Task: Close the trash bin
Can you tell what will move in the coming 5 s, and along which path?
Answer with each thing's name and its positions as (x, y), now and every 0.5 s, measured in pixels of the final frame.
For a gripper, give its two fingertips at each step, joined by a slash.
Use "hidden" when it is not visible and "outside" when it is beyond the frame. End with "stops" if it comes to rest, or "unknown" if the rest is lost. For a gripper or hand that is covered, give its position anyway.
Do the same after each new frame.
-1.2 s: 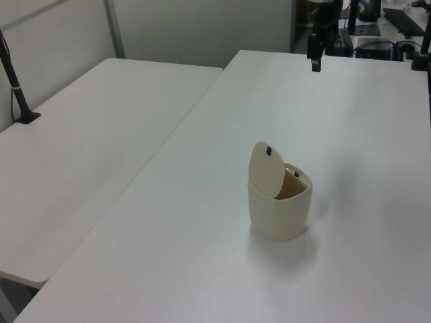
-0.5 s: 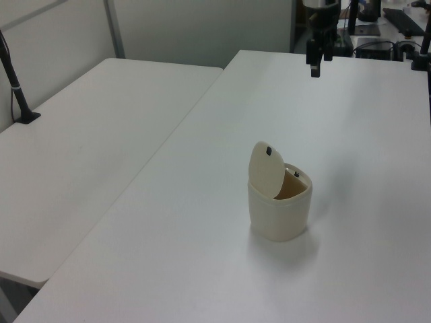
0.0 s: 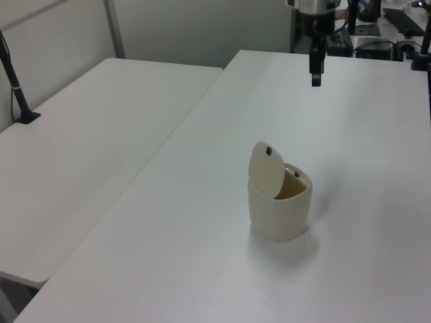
gripper: (320, 74)/(317, 86) (269, 115)/(270, 115) (243, 132)/(244, 132) (244, 158)/(244, 158) (267, 157)/(267, 158) (288, 173)/(289, 173) (288, 176)/(288, 176) (284, 166)/(284, 166) (313, 78)/(315, 86) (334, 49)/(322, 62) (336, 44)/(323, 57)

